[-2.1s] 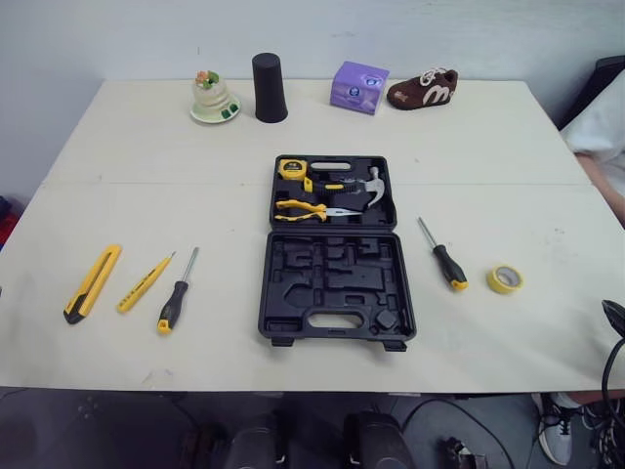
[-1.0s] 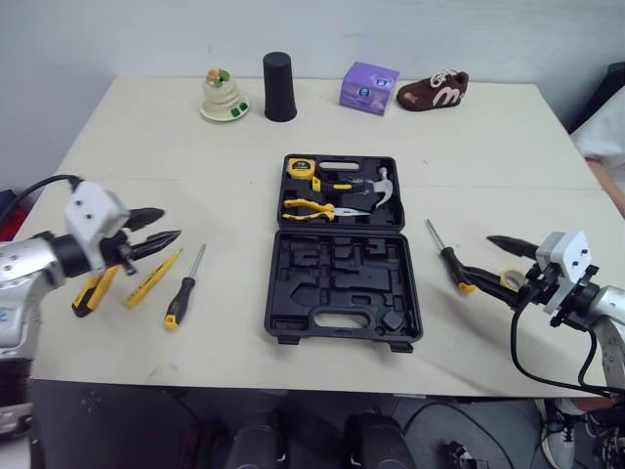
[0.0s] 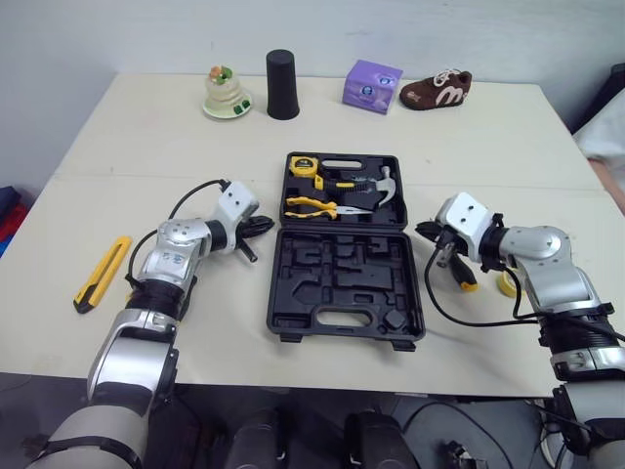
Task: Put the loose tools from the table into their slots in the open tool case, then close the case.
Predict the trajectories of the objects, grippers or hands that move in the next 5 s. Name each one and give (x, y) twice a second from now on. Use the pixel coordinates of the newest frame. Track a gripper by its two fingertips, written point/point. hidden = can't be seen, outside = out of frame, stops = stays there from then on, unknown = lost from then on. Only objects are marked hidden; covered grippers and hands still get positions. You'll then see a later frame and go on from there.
black plastic tool case: (345, 250) (345, 260) (345, 276) (347, 288) (350, 296) (345, 297) (337, 296) (343, 298) (343, 298) (346, 298) (350, 299)
black and yellow flathead screwdriver: hidden hidden hidden hidden (191, 283) (186, 287) (177, 292) (184, 289) (184, 289) (187, 287) (182, 282)
black and yellow Phillips screwdriver: (454, 258) (454, 258) (454, 258) (456, 259) (460, 261) (454, 259) (441, 255) (451, 259) (451, 259) (454, 261) (459, 262)
yellow voltage tester pen: (154, 276) hidden hidden hidden (162, 273) (156, 277) (145, 283) (151, 279) (151, 279) (157, 277) (163, 274)
yellow utility knife: (103, 275) (103, 275) (103, 275) (106, 273) (110, 271) (104, 276) (93, 284) (100, 279) (100, 279) (104, 277) (110, 273)
left gripper: (271, 220)/(275, 224) (279, 230)/(282, 235) (279, 247)/(281, 253) (258, 248)/(262, 257) (223, 238)/(231, 251) outside outside (2, 270)/(56, 283) (130, 262)/(175, 272) (162, 307)/(202, 311) (168, 305)/(187, 306)
right gripper: (415, 230)/(418, 225) (404, 243)/(407, 239) (406, 257)/(409, 253) (428, 265)/(432, 259) (464, 268)/(468, 259) outside outside (483, 240)/(522, 210) (402, 302)/(410, 244) (401, 315)/(403, 255) (398, 310)/(401, 252)

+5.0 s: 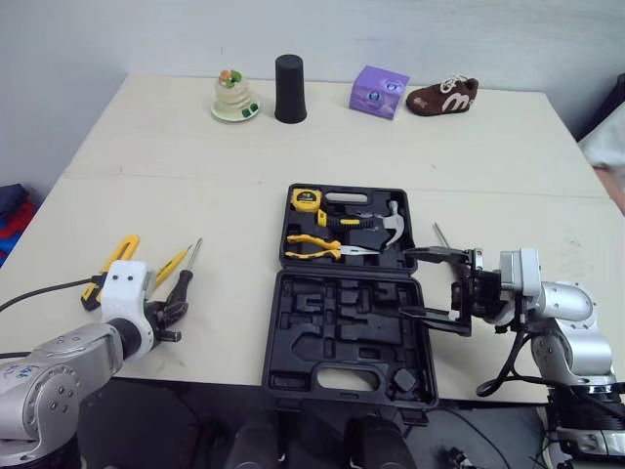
black and yellow flathead screwdriver: (182, 282) (288, 236) (330, 276) (339, 283) (337, 285) (335, 286) (336, 287) (338, 287) (330, 293) stops
left gripper: (168, 305)/(187, 306) (257, 244)/(265, 265) (300, 272)/(300, 287) (311, 277)/(309, 290) (316, 275)/(313, 291) (324, 273)/(321, 291) (332, 278)/(332, 289) (339, 283)/(342, 287) (336, 288)/(339, 292) (297, 221)/(302, 231) (159, 210)/(194, 244)
right gripper: (398, 310)/(401, 252) (423, 297)/(435, 244) (438, 312)/(456, 262) (433, 313)/(451, 261) (429, 311)/(447, 258) (428, 311)/(446, 258) (426, 312)/(444, 259) (425, 313)/(441, 260) (424, 311)/(441, 260) (472, 284)/(506, 246) (564, 289)/(616, 267)

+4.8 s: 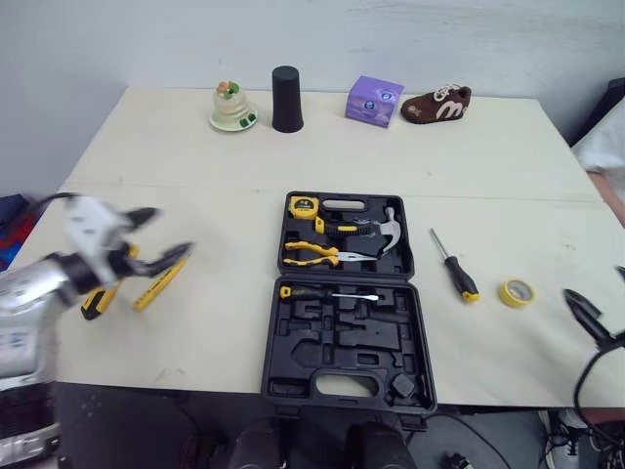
black and yellow Phillips screwdriver: (456, 269) (448, 265) (448, 265) (448, 265) (448, 267) (443, 263) (410, 272) (370, 286) (362, 298) (361, 307) (361, 306)
left gripper: (159, 210)/(194, 244) outside (5, 221)/(61, 232) (219, 223)/(245, 270) (263, 232)/(288, 283) (268, 235)/(292, 287) (261, 256)/(280, 312) (252, 281)/(263, 343) (248, 290)/(259, 350) stops
right gripper: (564, 289)/(616, 267) outside (577, 297)/(623, 278) (474, 271)/(509, 251) (436, 293)/(469, 275) (443, 287)/(464, 276) (422, 295)/(436, 280) (395, 306)/(402, 284) (387, 316)/(393, 293) (382, 322)/(387, 300) (367, 314)/(371, 300)

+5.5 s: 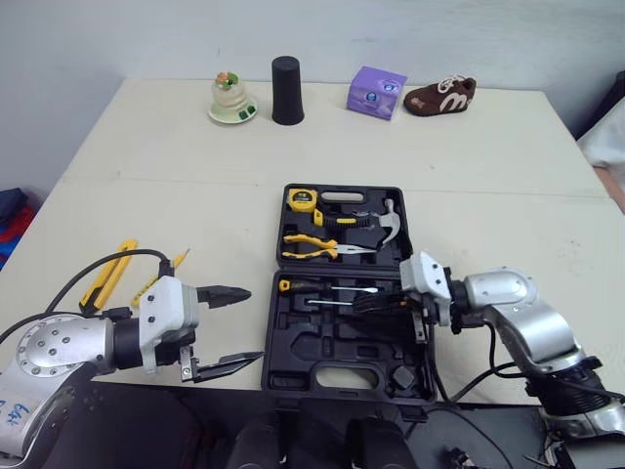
black plastic tool case: (348, 298) (345, 298) (345, 298) (346, 299) (342, 298) (335, 296) (335, 296) (338, 297) (341, 297) (344, 297) (348, 297)
black and yellow flathead screwdriver: (327, 287) (325, 287) (325, 288) (325, 289) (320, 289) (313, 289) (312, 289) (316, 289) (320, 288) (323, 288) (327, 288)
black and yellow Phillips screwdriver: (360, 304) (357, 304) (357, 306) (359, 306) (355, 306) (348, 304) (347, 304) (351, 304) (354, 305) (357, 305) (361, 306)
yellow voltage tester pen: (160, 278) (157, 280) (159, 280) (157, 282) (150, 286) (141, 290) (140, 291) (145, 287) (151, 284) (165, 281) (186, 278)
yellow utility knife: (108, 278) (106, 279) (107, 279) (106, 281) (98, 286) (88, 293) (87, 292) (92, 288) (96, 284) (101, 282) (107, 278)
left gripper: (252, 294)/(265, 354) (251, 296)/(265, 355) (254, 294)/(268, 353) (156, 261)/(189, 301) (98, 241)/(142, 270) outside (19, 292)/(80, 303) (76, 295)/(123, 311) (129, 290)/(165, 308) (154, 284)/(178, 298) (178, 281)/(186, 290)
right gripper: (353, 306)/(355, 300) (348, 305)/(351, 299) (346, 310)/(349, 303) (451, 273)/(477, 249) (514, 251)/(555, 217) outside (466, 262)/(496, 230) (427, 296)/(441, 249) (391, 314)/(395, 256) (386, 309)/(393, 252) (388, 306)/(400, 251)

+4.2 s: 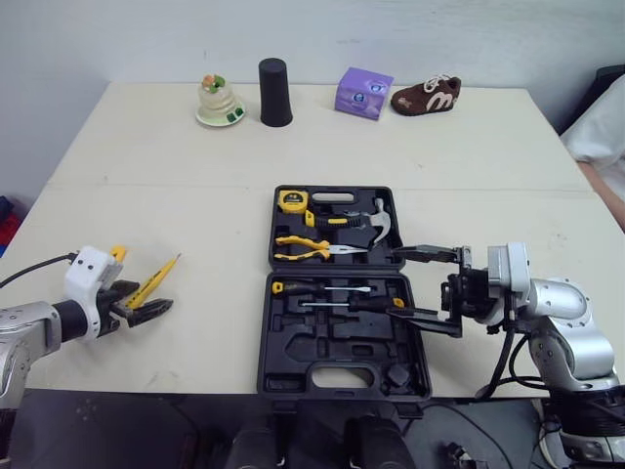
yellow voltage tester pen: (152, 283) (174, 280) (224, 270) (302, 278) (331, 309) (322, 317) stops
yellow utility knife: (98, 283) (104, 280) (105, 280) (104, 280) (108, 277) stops
left gripper: (140, 285)/(173, 302) (163, 283)/(181, 295) (211, 273)/(216, 285) (284, 275)/(284, 290) (317, 300)/(314, 314) (313, 310)/(311, 322) (323, 303)/(320, 333) (327, 306)/(324, 328) (330, 309)/(328, 323) (334, 313)/(332, 319) (330, 301)/(327, 309)
right gripper: (385, 311)/(389, 252) (387, 308)/(396, 251) (397, 308)/(409, 253) (416, 318)/(426, 266) (423, 330)/(432, 278) (420, 331)/(431, 278) (418, 329)/(429, 277) (414, 326)/(425, 273) (409, 323)/(422, 269) (405, 320)/(418, 266) (416, 313)/(430, 262)

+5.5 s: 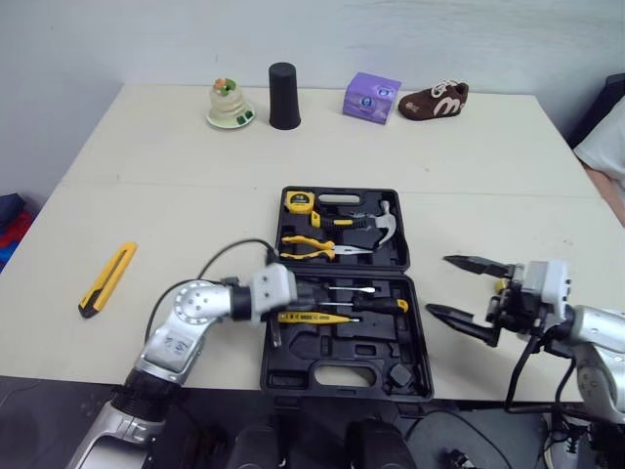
yellow utility knife: (108, 279) (106, 279) (101, 285) (91, 291) (97, 288) (94, 288) (95, 285) (176, 267) (256, 248) (299, 281) (332, 327)
left gripper: (326, 289)/(322, 299) (96, 196)/(148, 225) outside outside (20, 303)/(72, 309) (72, 300)/(117, 303) (79, 289)/(122, 293) (160, 269)/(186, 282) (242, 249)/(251, 272) (286, 279)/(289, 302) (320, 322)/(321, 342)
right gripper: (426, 307)/(442, 258) (580, 293)/(623, 277) outside (602, 309)/(623, 293) (454, 274)/(482, 231) (396, 309)/(402, 248) (372, 300)/(377, 237) (391, 310)/(400, 250) (409, 320)/(423, 263) (427, 335)/(441, 278) (443, 352)/(456, 293)

